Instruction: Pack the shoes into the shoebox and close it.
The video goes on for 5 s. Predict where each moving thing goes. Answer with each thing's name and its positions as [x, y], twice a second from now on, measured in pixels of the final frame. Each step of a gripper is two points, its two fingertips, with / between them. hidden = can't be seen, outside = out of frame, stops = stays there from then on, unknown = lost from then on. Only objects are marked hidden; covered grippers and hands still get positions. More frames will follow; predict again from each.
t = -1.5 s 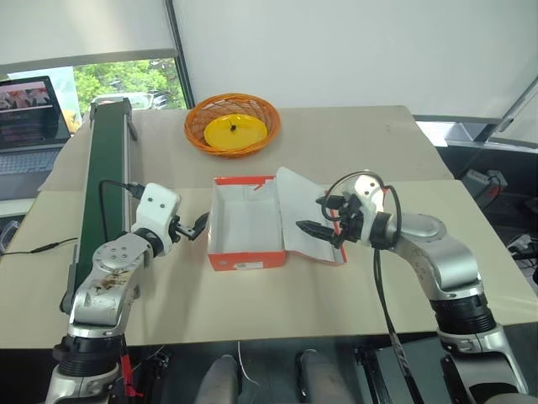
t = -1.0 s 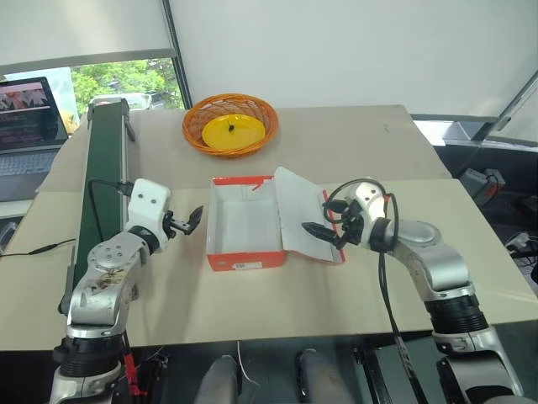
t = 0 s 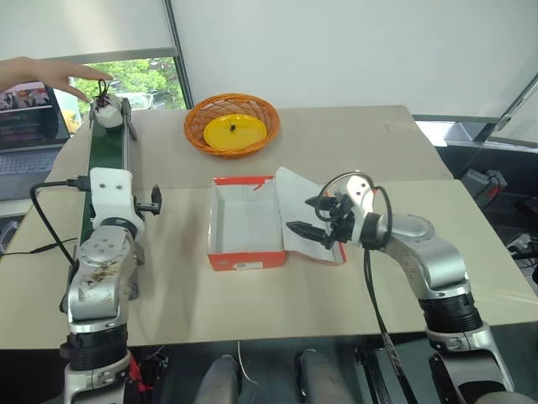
white sneaker with brown laces: [108, 109] [107, 130] [105, 151] [107, 170] [120, 177] [180, 165] [240, 153] [276, 145] [278, 145] [280, 160] [280, 196]
red shoebox with hinged lid: [272, 221] [272, 221] [272, 221] [272, 221] [272, 221] [272, 221] [272, 221] [272, 221] [272, 221] [274, 220] [284, 220]
left gripper: [114, 185]/[156, 185] [105, 190]/[147, 191] [95, 196]/[137, 198] [90, 185]/[124, 189] [105, 173]/[122, 178] [159, 170]/[177, 177] [214, 166]/[231, 176] [245, 163]/[267, 176] [224, 165]/[258, 179] [170, 184]/[201, 187] [199, 189]/[231, 191]
right gripper: [286, 224]/[304, 201] [276, 215]/[293, 190] [265, 207]/[283, 179] [265, 202]/[282, 174] [270, 195]/[287, 171] [276, 169]/[290, 158] [283, 143]/[293, 145] [291, 129]/[297, 137] [295, 131]/[301, 136] [289, 142]/[296, 138] [285, 178]/[290, 165]

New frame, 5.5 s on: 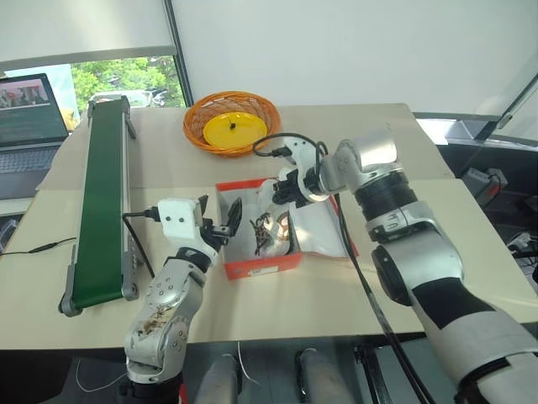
white sneaker with brown laces: [272, 219] [271, 220] [264, 221] [259, 221] stops
white sneaker with brown laces: hidden hidden hidden hidden hidden hidden hidden [103, 102] [102, 119] [101, 139] [99, 160]
left gripper: [208, 194]/[240, 197] [206, 197]/[240, 199] [196, 187]/[229, 193] [171, 178]/[207, 184] [125, 158]/[164, 157] [77, 181]/[121, 183] [43, 194]/[86, 195] [66, 175]/[109, 175] [75, 177]/[118, 177] [78, 185]/[121, 187] [81, 194]/[124, 196]
right gripper: [272, 199]/[276, 187] [267, 207]/[272, 188] [255, 180]/[261, 168] [255, 161]/[266, 157] [254, 170]/[275, 156] [263, 188]/[282, 160] [259, 181]/[278, 150] [254, 178]/[277, 151] [253, 191]/[273, 164] [252, 208]/[269, 179] [250, 224]/[265, 194]

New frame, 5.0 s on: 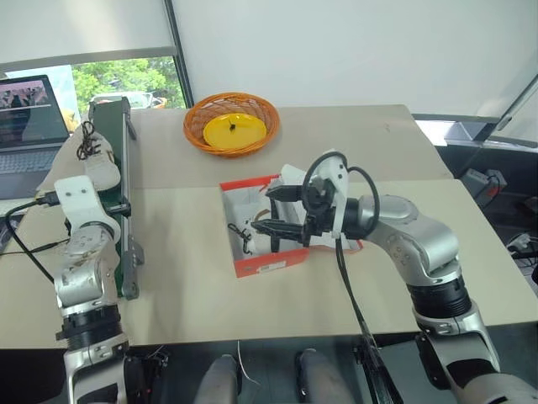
white sneaker with brown laces: [99, 160] [98, 180] [97, 198] [163, 174] [229, 151] [270, 134] [270, 128] [265, 126] [265, 122] [272, 126] [246, 190]
left gripper: [81, 194]/[124, 196] [82, 189]/[115, 193] [86, 190]/[108, 197] [151, 174]/[170, 179] [216, 158]/[232, 162] [254, 146]/[269, 149] [255, 142]/[271, 144] [250, 139]/[265, 142] [234, 145]/[253, 146] [185, 168]/[211, 167] [153, 172]/[182, 169]
right gripper: [250, 224]/[265, 194] [253, 224]/[269, 194] [258, 224]/[276, 194] [262, 191]/[276, 175] [266, 158]/[276, 156] [268, 138]/[277, 145] [270, 138]/[278, 143] [268, 133]/[276, 139] [270, 128]/[277, 134] [279, 126]/[284, 131] [254, 183]/[260, 181]

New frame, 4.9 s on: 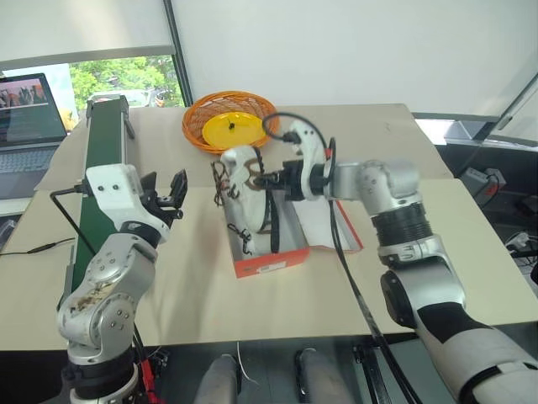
white sneaker with brown laces: [259, 221] [259, 221] [259, 221] [259, 221] [266, 217] [273, 213] [277, 212] [280, 211] [281, 210] [281, 208] [277, 207]
white sneaker with brown laces: [245, 188] [250, 197] [244, 199] [238, 201] [242, 207] [251, 215] stops
red shoebox with hinged lid: [286, 221] [286, 221] [286, 221] [286, 221] [287, 217] [288, 214] [288, 213] [288, 212] stops
left gripper: [156, 172]/[184, 169] [145, 172]/[175, 167] [146, 173]/[176, 169] [148, 175]/[177, 171] [157, 175]/[186, 172] [171, 176]/[200, 172] [182, 181]/[209, 177] [182, 187]/[209, 180] [183, 189]/[211, 182] [189, 175]/[218, 170] [176, 163]/[208, 162]
right gripper: [253, 181]/[259, 179] [257, 191]/[263, 189] [251, 193]/[257, 192] [245, 196]/[252, 194] [245, 203]/[251, 199] [249, 212]/[252, 204] [255, 215]/[256, 205] [259, 212]/[258, 201] [257, 217]/[258, 201] [259, 206]/[262, 190] [266, 192]/[265, 176]

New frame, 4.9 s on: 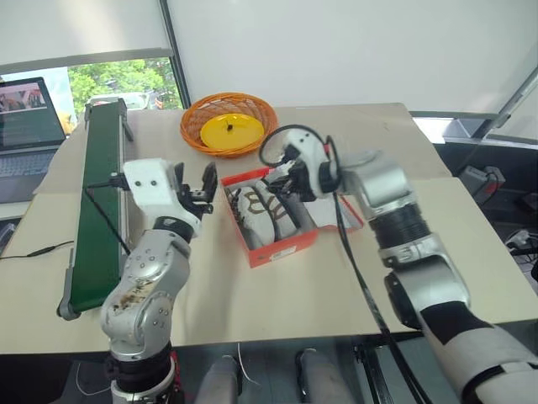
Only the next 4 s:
red shoebox with hinged lid: [287, 209] [287, 209] [287, 209] [287, 209] [287, 205] [289, 199] [290, 194] [268, 208] [261, 214]
left gripper: [182, 162]/[214, 162] [151, 167]/[186, 165] [150, 166]/[184, 165] [194, 179]/[219, 191] [212, 196]/[229, 217] [202, 206]/[215, 229] [192, 216]/[201, 242] [205, 218]/[214, 243] [205, 228]/[217, 251]
right gripper: [266, 187]/[267, 170] [264, 214]/[256, 199] [261, 190]/[263, 176] [316, 187]/[327, 180] [349, 201]/[359, 198] [339, 203]/[348, 197] [329, 205]/[338, 195] [284, 202]/[293, 200] [272, 187]/[282, 184]

